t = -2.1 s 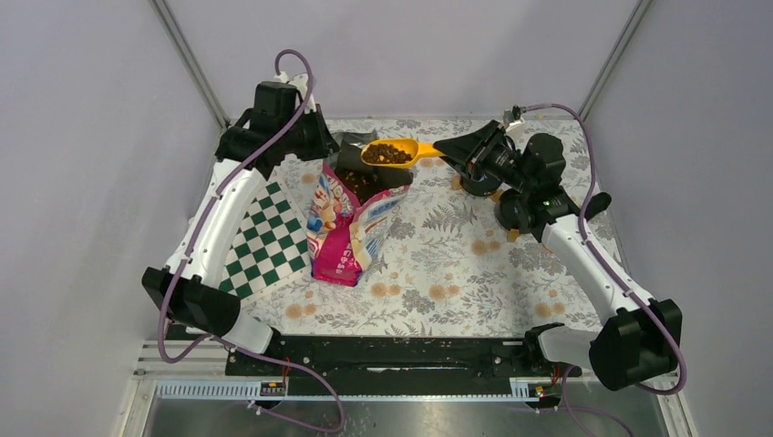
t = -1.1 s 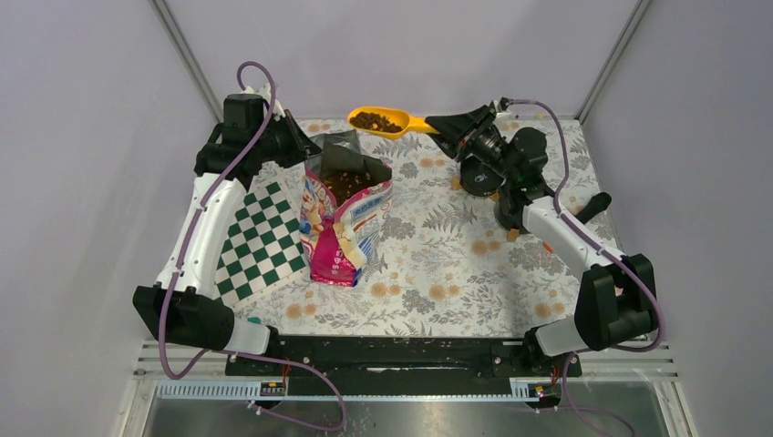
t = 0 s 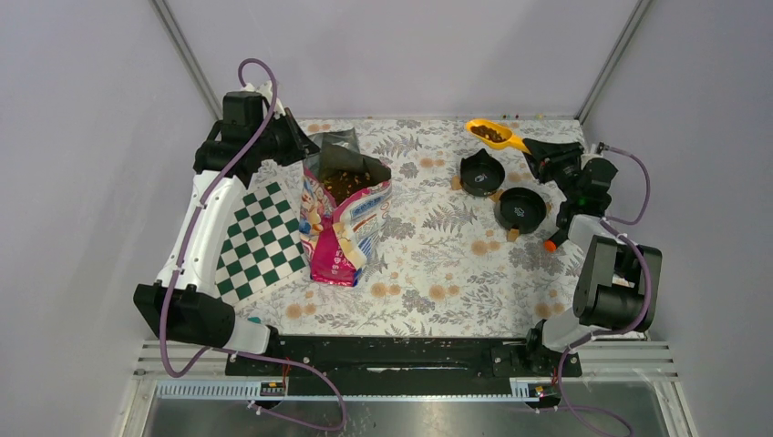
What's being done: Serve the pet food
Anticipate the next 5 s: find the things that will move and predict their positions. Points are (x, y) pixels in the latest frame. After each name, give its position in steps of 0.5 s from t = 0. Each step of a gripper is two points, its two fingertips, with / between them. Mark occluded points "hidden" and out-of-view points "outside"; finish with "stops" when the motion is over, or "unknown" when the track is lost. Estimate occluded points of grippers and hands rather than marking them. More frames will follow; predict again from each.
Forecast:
yellow scoop: (495, 135) (496, 176) (499, 177) (509, 170) (485, 140) (419, 146) hidden hidden hidden hidden (372, 173)
robot's left gripper: (319, 149)/(319, 149) (317, 149)/(318, 149) (316, 149)/(317, 149) (316, 149)/(317, 149) (319, 149)/(320, 149) (344, 152)/(345, 152) (355, 154)/(356, 154) (358, 154)/(359, 154) (359, 151)/(360, 151) (351, 147)/(352, 147) (344, 146)/(345, 146)
robot's right gripper: (525, 139)/(523, 145) (521, 172)/(522, 178) (522, 170)/(525, 175) (519, 152)/(525, 156) (514, 137)/(520, 141) (447, 120)/(450, 120) (391, 186)/(397, 184) (371, 203)/(378, 200) (362, 201)/(366, 201) (372, 175)/(375, 177) (394, 157)/(398, 160)

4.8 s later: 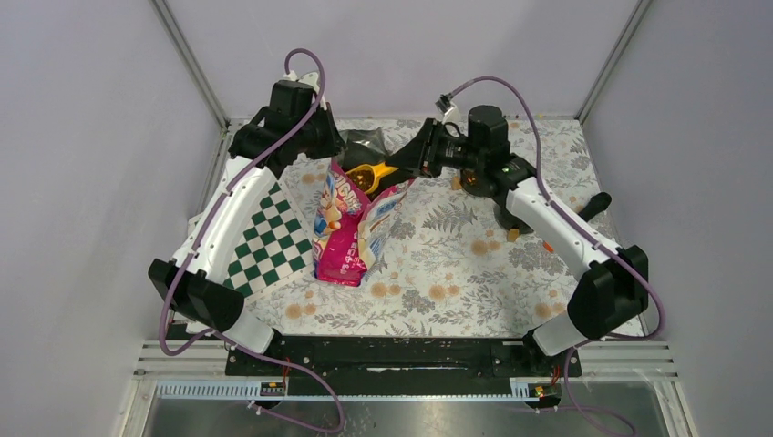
yellow scoop: (370, 175) (379, 169) (388, 163) (388, 163) (389, 161) (388, 156) (387, 151) (384, 158) (372, 158) (392, 147) (426, 137)
robot's left gripper: (346, 147)/(347, 146) (340, 146)/(341, 146) (338, 146)/(339, 146) (337, 146)/(338, 146) (333, 147)/(334, 146) stops
robot's right gripper: (386, 162)/(389, 165) (408, 155)/(411, 159) (419, 151)/(423, 152) (419, 154)/(422, 156) (422, 150)/(425, 154) (423, 152)/(426, 157) (421, 145)/(424, 145) (413, 153)/(417, 151) (406, 150)/(409, 151) (410, 143)/(410, 148) (464, 138)/(463, 143)

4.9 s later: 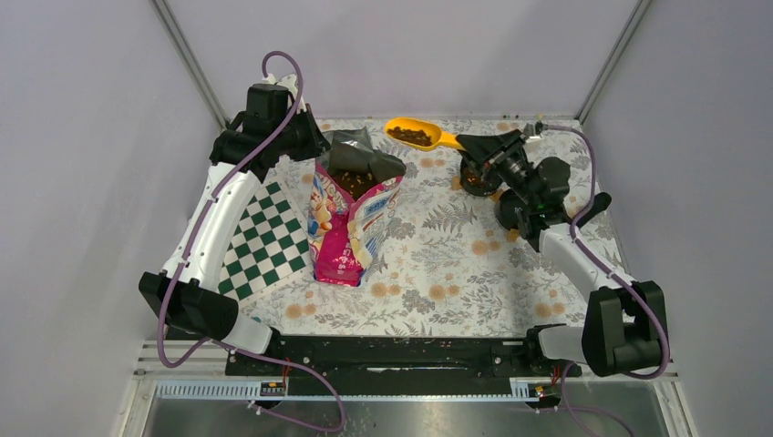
yellow scoop: (420, 135) (468, 154) (515, 174) (526, 189) (536, 203) (540, 207) (535, 193) (500, 175) (405, 159) (378, 178) (370, 193)
robot's right gripper: (457, 136)/(456, 141) (500, 151)/(497, 155) (544, 186)/(542, 191) (550, 217)/(548, 223) (555, 217)/(555, 223) (568, 213)/(571, 220) (576, 207)/(582, 214) (533, 157)/(537, 161) (444, 146)/(446, 147) (396, 166)/(402, 166) (366, 196)/(372, 194)

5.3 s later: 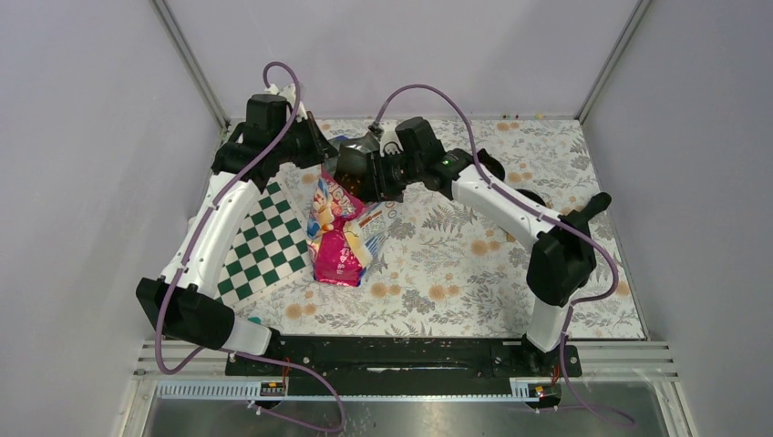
yellow scoop: hidden hidden hidden (350, 164) (356, 171) (365, 188) (378, 190) hidden (383, 170) (382, 158) (383, 150)
pink pet food bag: (347, 214) (346, 213) (345, 212) (344, 211) (345, 212) (351, 215) (357, 214) (364, 211) (366, 209) (362, 208) (359, 206)
robot's left gripper: (339, 153)/(340, 153) (336, 154)/(337, 154) (336, 153)/(337, 153) (327, 152)/(328, 152) (327, 152)/(328, 152) (350, 158)/(352, 158) (363, 158)/(364, 157) (370, 150)/(371, 149) (366, 147)/(367, 146) (349, 145)/(350, 144) (342, 145)/(343, 144)
robot's right gripper: (358, 199)/(363, 198) (354, 194)/(359, 195) (359, 184)/(363, 186) (380, 143)/(382, 147) (386, 153)/(389, 157) (373, 175)/(380, 176) (377, 193)/(384, 194) (378, 178)/(382, 181) (391, 160)/(394, 165) (410, 144)/(412, 149) (417, 136)/(418, 142)

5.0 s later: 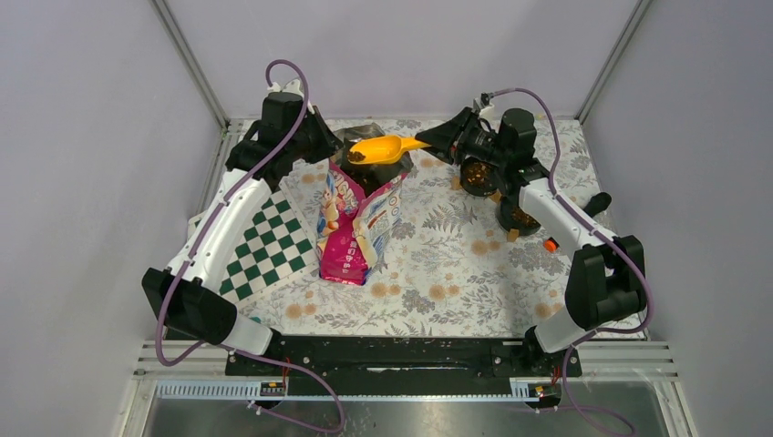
yellow scoop: (383, 150) (382, 171) (382, 191) hidden hidden (365, 167) (367, 155) (385, 146) (422, 139) (470, 157) (498, 182)
robot's left gripper: (342, 145)/(343, 144) (348, 146)/(348, 145) (356, 147)/(356, 146) (355, 147)/(356, 147) (351, 147)/(352, 146) (342, 143)/(343, 143) (336, 144)/(337, 144) (327, 147)/(328, 146) (321, 147)/(322, 146) stops
robot's right gripper: (417, 136)/(418, 142) (399, 152)/(404, 155) (381, 185)/(388, 186) (361, 194)/(366, 195) (367, 180)/(370, 183) (386, 150)/(388, 156) (398, 143)/(399, 149) (410, 134)/(410, 140) (457, 134)/(456, 140) (514, 148)/(514, 154) (523, 175)/(524, 181)

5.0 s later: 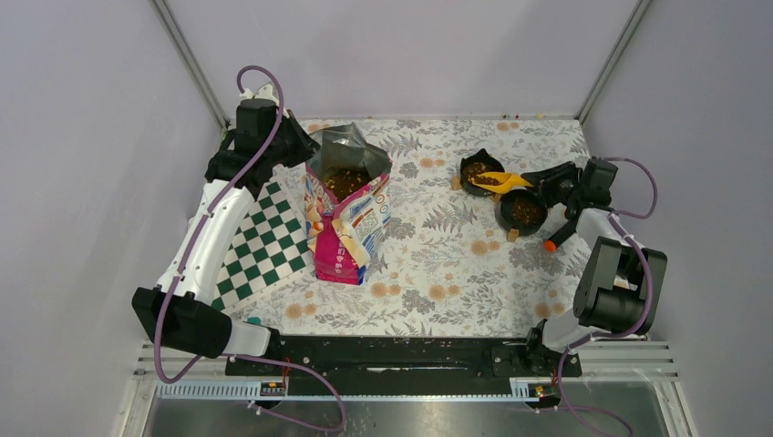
yellow scoop: (499, 182) (511, 179) (516, 174) (506, 176) (464, 181) (421, 187) (382, 192) hidden hidden hidden hidden
robot's left gripper: (318, 146)/(319, 146) (318, 146)/(319, 146) (317, 147)/(318, 146) (319, 147)/(320, 147) (332, 149)/(333, 148) (352, 148)/(353, 148) (364, 149)/(365, 149) (362, 148)/(363, 147) (356, 146)/(357, 146) (353, 145)/(354, 145) (349, 145)/(350, 145)
robot's right gripper: (523, 175)/(525, 181) (534, 170)/(537, 176) (533, 162)/(538, 167) (522, 158)/(528, 162) (458, 130)/(461, 130) (400, 164)/(406, 165) (377, 187)/(383, 189) (365, 188)/(370, 191) (359, 182)/(362, 186) (363, 177)/(367, 182) (372, 169)/(375, 174)

